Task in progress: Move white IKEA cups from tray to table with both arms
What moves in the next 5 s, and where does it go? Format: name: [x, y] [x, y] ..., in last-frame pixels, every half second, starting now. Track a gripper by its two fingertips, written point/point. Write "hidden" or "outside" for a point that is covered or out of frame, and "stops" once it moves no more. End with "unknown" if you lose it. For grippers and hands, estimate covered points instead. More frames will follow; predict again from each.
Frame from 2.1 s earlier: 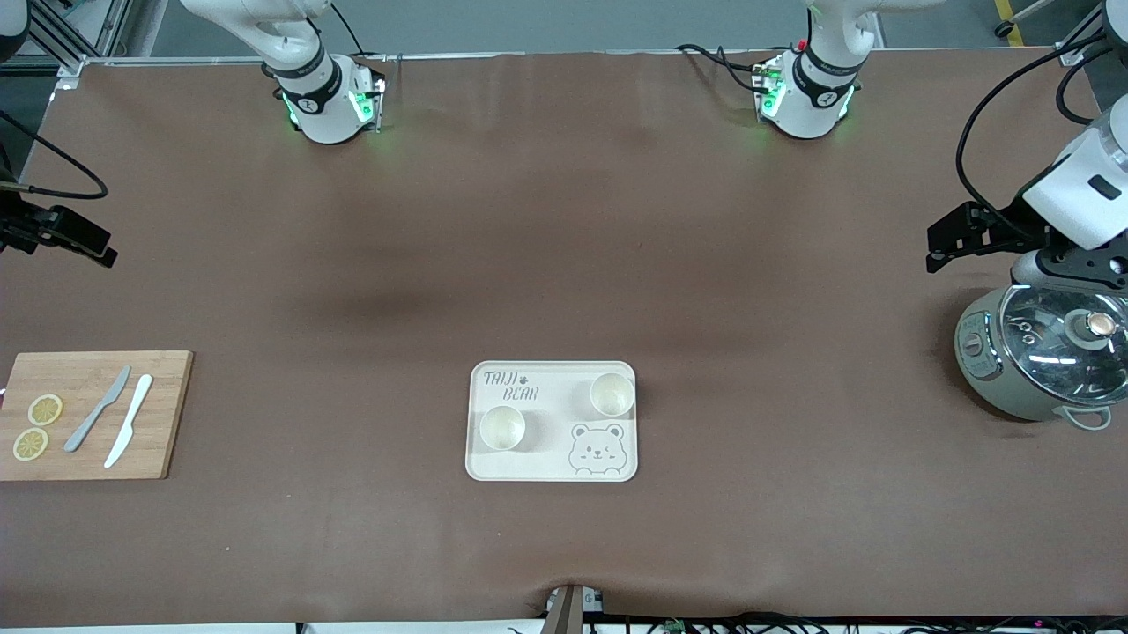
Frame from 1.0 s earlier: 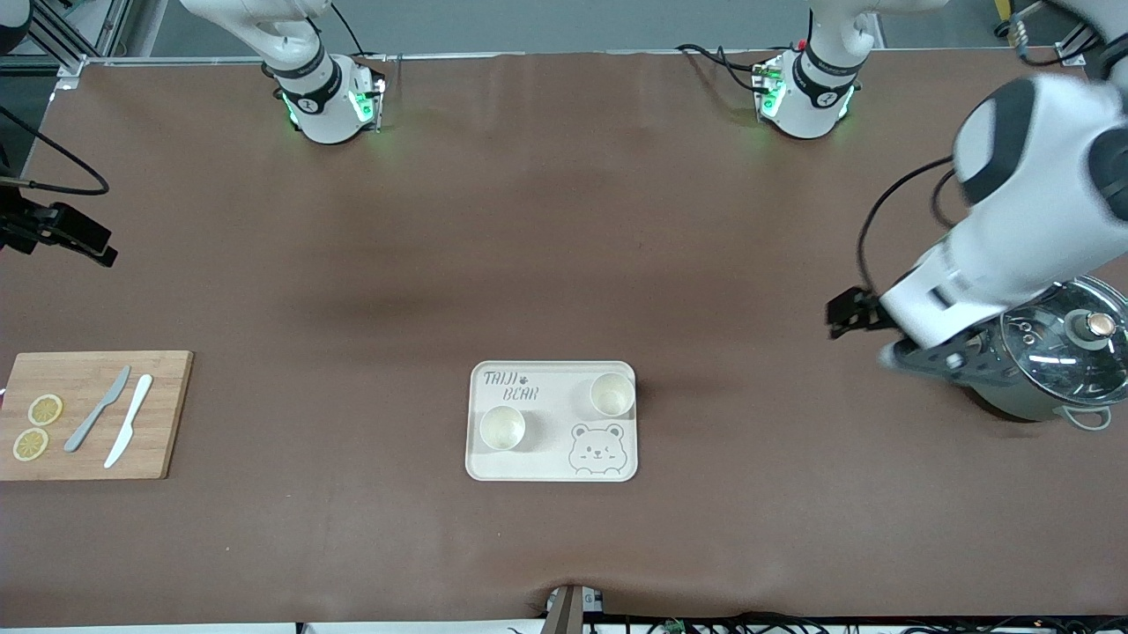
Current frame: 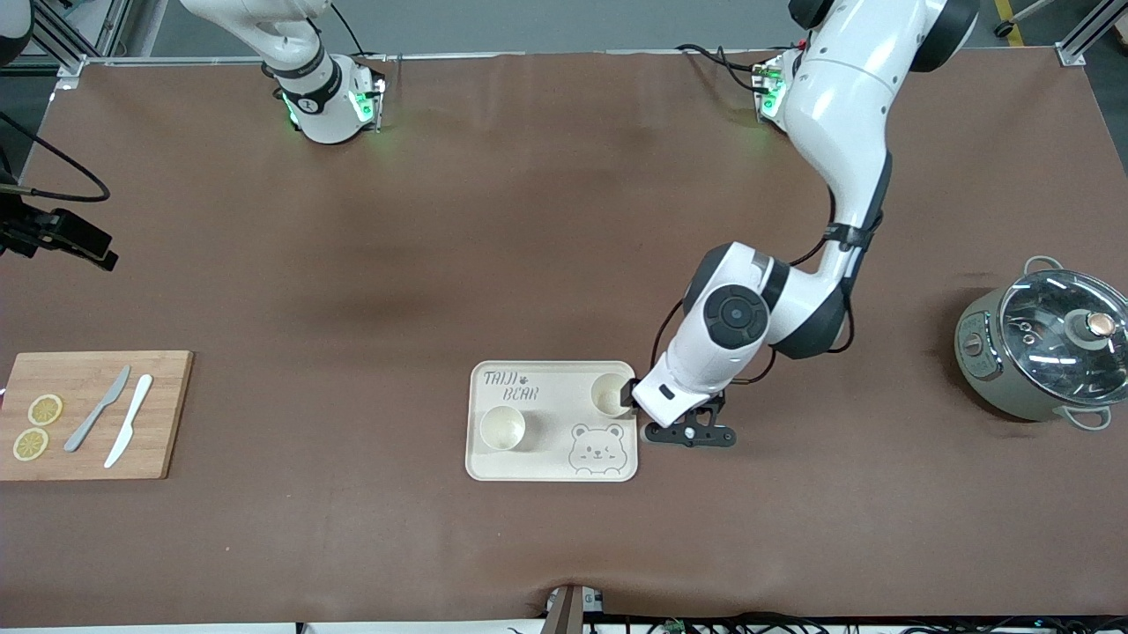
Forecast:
white cup: [612, 393] [612, 393] [612, 393] [612, 393] [606, 411] [637, 414] [717, 393] [770, 372] [785, 376] [788, 381] [791, 386]
robot's left gripper: [635, 408]/[687, 412] [615, 406]/[665, 408] [607, 404]/[656, 407] [608, 412]/[645, 410] [622, 415]/[625, 414] [646, 417]/[649, 416] [751, 394]/[753, 394] [789, 377]/[792, 377] [802, 384]/[804, 385] [804, 391]/[807, 391] [792, 391]/[820, 398]
robot's right gripper: [39, 252]/[112, 264] [37, 254]/[110, 266] [38, 255]/[111, 267] [38, 256]/[111, 268] [42, 266]/[114, 277] [68, 284]/[140, 293] [22, 256]/[97, 263] outside/[21, 255] [173, 331]/[230, 349] [301, 382]/[349, 408] [384, 409]/[431, 432]

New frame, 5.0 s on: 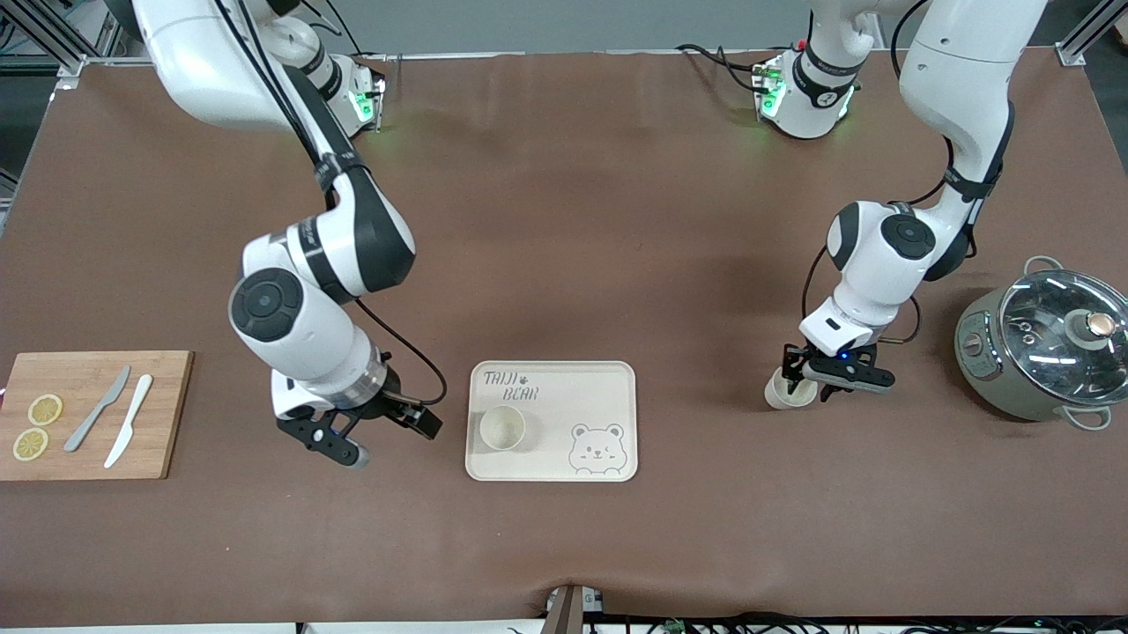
robot's left gripper: [792, 391]/[820, 398] [793, 381]/[845, 391] [831, 354]/[892, 363] [846, 339]/[910, 344] [883, 263]/[955, 269] [883, 251]/[955, 258] [886, 255]/[960, 264] [875, 259]/[950, 269] [876, 267]/[951, 277] [884, 268]/[959, 278] [889, 269]/[965, 278]
robot's right gripper: [384, 409]/[431, 432] [408, 426]/[453, 447] [421, 424]/[467, 442] [441, 415]/[487, 431] [442, 413]/[487, 430] [446, 419]/[491, 435] [448, 421]/[493, 437] [451, 425]/[495, 441] [454, 428]/[493, 442] [472, 438]/[479, 441] [482, 438]/[485, 439]

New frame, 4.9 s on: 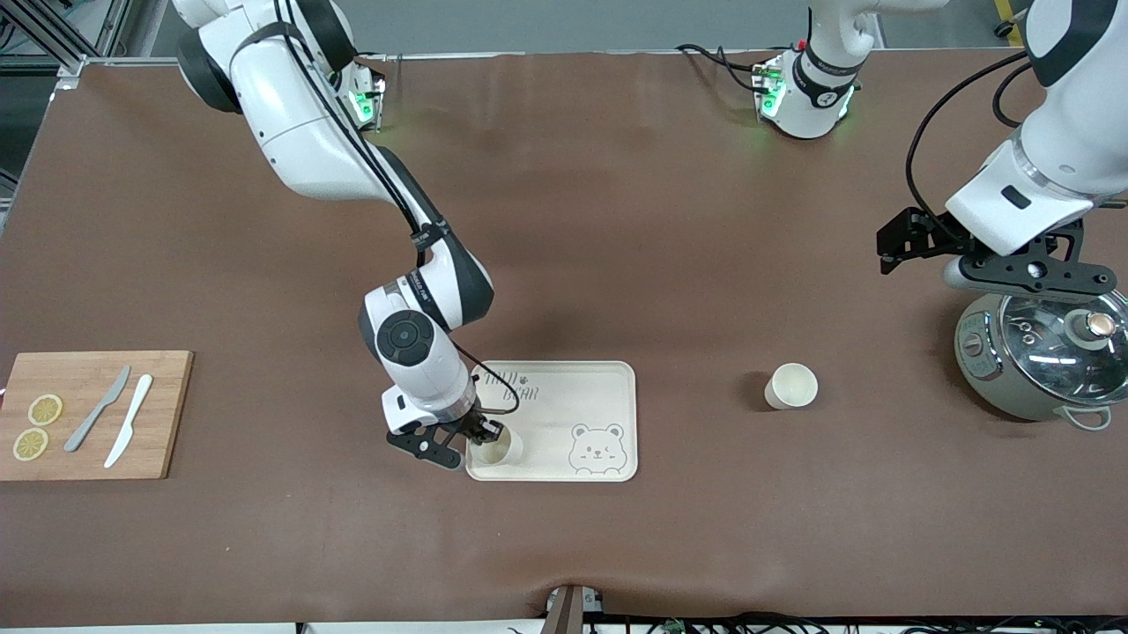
white cup: [497, 444] [499, 440] [415, 426] [330, 411] [287, 406] [296, 410] [311, 416] [319, 423] [322, 426] stops
robot's right gripper: [476, 438]/[481, 440] [485, 436]/[487, 437] [458, 430]/[460, 431] [320, 410]/[322, 411] [245, 403]/[247, 403] [282, 412]/[284, 413] [288, 414]/[290, 414] [298, 425]/[300, 425] [303, 427]/[304, 428] [305, 430]/[307, 430] [298, 430]/[313, 431]

